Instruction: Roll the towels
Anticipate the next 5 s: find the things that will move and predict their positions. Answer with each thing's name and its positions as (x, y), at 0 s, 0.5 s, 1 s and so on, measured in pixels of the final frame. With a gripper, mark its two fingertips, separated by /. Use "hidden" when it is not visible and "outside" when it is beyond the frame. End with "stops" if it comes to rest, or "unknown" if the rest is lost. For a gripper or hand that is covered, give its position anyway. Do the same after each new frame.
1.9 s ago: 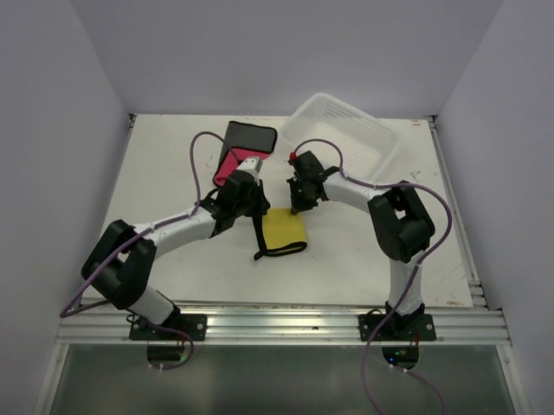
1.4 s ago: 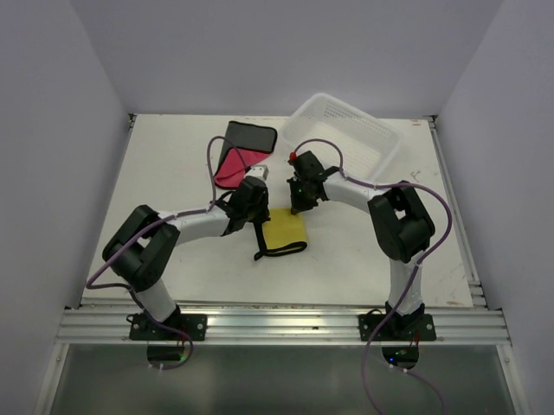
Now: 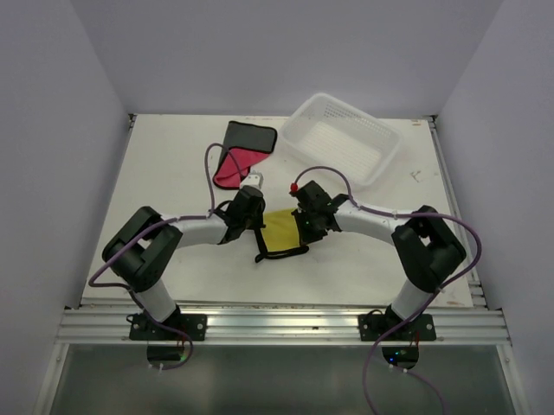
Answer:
robot's left gripper: (262, 218)/(262, 218) (259, 222)/(259, 222) (253, 207)/(261, 207) (265, 199)/(275, 200) (275, 196)/(285, 197) (288, 204)/(298, 206) (285, 209)/(296, 211) (283, 211)/(294, 213) (284, 211)/(289, 211) (286, 211)/(287, 211) (291, 213)/(291, 213)

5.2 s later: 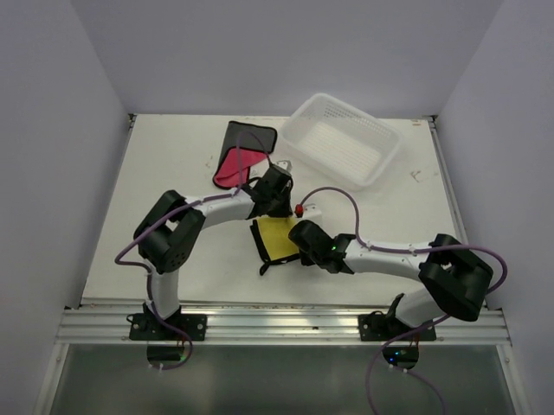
yellow towel with black trim: (276, 239) (272, 239) (272, 238) (269, 239) (266, 241) stops
robot's left gripper: (290, 212)/(290, 212) (290, 211)/(290, 211) (285, 212)/(285, 212) (282, 216)/(282, 216) (276, 217)/(276, 217) (274, 218)/(274, 218) (270, 213)/(270, 213) stops
robot's right gripper: (304, 253)/(305, 253) (298, 252)/(298, 251) (297, 256)/(297, 255) (294, 259)/(295, 258) (292, 259)/(292, 259) (290, 261)/(291, 260) (284, 272)/(289, 266) (298, 226)/(302, 224) (293, 232)/(298, 232) (288, 239)/(296, 240) (287, 240)/(295, 241)

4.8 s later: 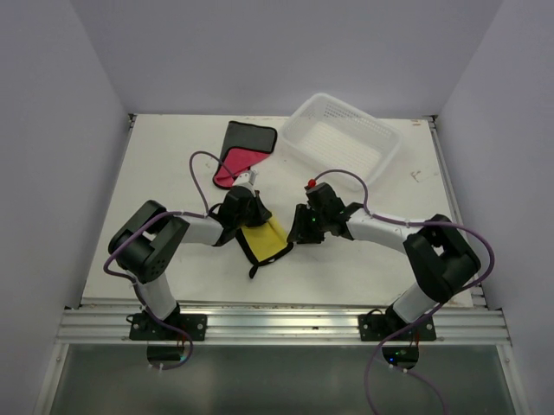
robot's right gripper: (288, 240)/(296, 241) (287, 242)/(294, 243) (287, 243)/(294, 244) (283, 250)/(286, 250) (291, 247)/(291, 247) (296, 249)/(308, 244) (304, 231)/(310, 231) (294, 242)/(301, 243) (285, 248)/(292, 249) (280, 254)/(286, 254) (283, 254)/(283, 254)

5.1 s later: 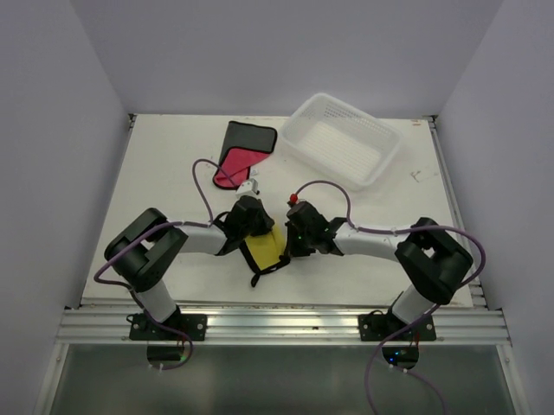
robot's left gripper: (272, 221)/(272, 221) (267, 222)/(272, 221) (269, 206)/(277, 205) (277, 221)/(285, 221) (279, 222)/(287, 222) (279, 226)/(287, 226) (275, 228)/(283, 228) (272, 229)/(280, 230) (278, 227)/(278, 227) (286, 222)/(286, 222) (288, 225)/(288, 225)

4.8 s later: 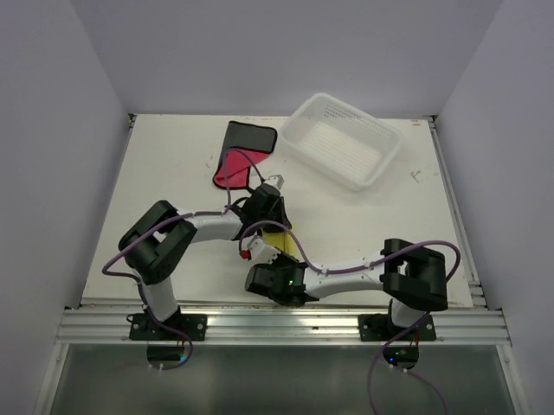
yellow towel with black trim: (275, 248) (273, 249) (272, 251) (270, 252) (269, 254) (268, 252) (268, 252) (268, 252) (268, 252) (268, 253) (266, 256)
robot's left gripper: (289, 224)/(289, 224) (283, 225)/(283, 225) (279, 229)/(279, 229) (273, 233)/(273, 233) (271, 234)/(271, 234) (270, 230)/(270, 230) (270, 229)/(270, 229) (270, 229)/(270, 229) (270, 229)/(270, 229) (270, 229)/(271, 229) (271, 219)/(276, 219)
robot's right gripper: (291, 257)/(291, 257) (288, 261)/(288, 261) (286, 268)/(286, 268) (284, 270)/(284, 270) (280, 271)/(280, 270) (283, 275)/(285, 269) (290, 255)/(297, 250) (280, 258)/(292, 253) (282, 259)/(289, 257) (286, 260)/(286, 260) (285, 266)/(285, 266)

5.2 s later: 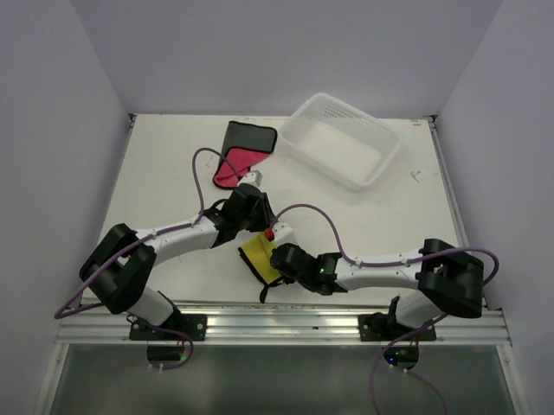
robot's left gripper: (270, 221)/(277, 220) (271, 232)/(278, 231) (271, 230)/(278, 229) (265, 236)/(272, 235) (245, 233)/(247, 232) (253, 254)/(254, 253) (250, 251)/(251, 251) (247, 245)/(247, 245) (243, 239)/(243, 239) (250, 216)/(250, 216) (270, 231)/(270, 231)
robot's right gripper: (283, 265)/(283, 265) (282, 265)/(282, 265) (275, 271)/(275, 271) (275, 275)/(275, 275) (279, 273)/(279, 273) (285, 268)/(285, 268) (288, 269)/(288, 269) (288, 268)/(288, 268) (285, 272)/(285, 272) (279, 273)/(279, 273) (279, 273)/(279, 273)

